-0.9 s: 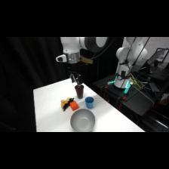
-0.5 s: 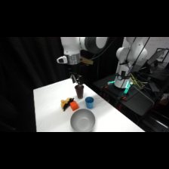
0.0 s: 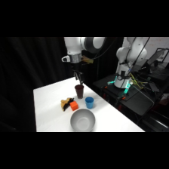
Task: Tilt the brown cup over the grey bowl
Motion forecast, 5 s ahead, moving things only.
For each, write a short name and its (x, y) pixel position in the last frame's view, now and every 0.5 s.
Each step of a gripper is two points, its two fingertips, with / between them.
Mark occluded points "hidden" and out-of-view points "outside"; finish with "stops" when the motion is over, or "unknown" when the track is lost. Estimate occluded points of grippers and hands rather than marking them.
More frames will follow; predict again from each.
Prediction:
brown cup: (79, 92) (79, 92) (79, 92) (79, 92) (79, 92) (76, 90) (74, 89) (79, 95) (90, 108) (97, 107) (99, 103)
gripper: (77, 79)/(81, 84) (77, 83)/(80, 88) (79, 86)/(81, 91) (79, 89)/(81, 94) (78, 91)/(79, 92) (77, 90)/(77, 91) (74, 84)/(74, 85) (78, 90)/(78, 91) (92, 102)/(92, 102) (94, 99)/(95, 99) (94, 93)/(94, 93)

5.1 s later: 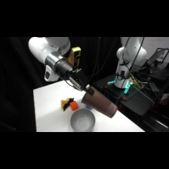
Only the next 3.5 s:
brown cup: (99, 102) (85, 102) (72, 93) (67, 85) (72, 87) (75, 88) (75, 89) (76, 90)
gripper: (93, 94)/(93, 93) (82, 95)/(82, 95) (70, 88)/(71, 89) (66, 81)/(66, 81) (71, 83)/(71, 84) (74, 87)/(74, 87) (74, 87)/(74, 88) (75, 82)/(73, 87)

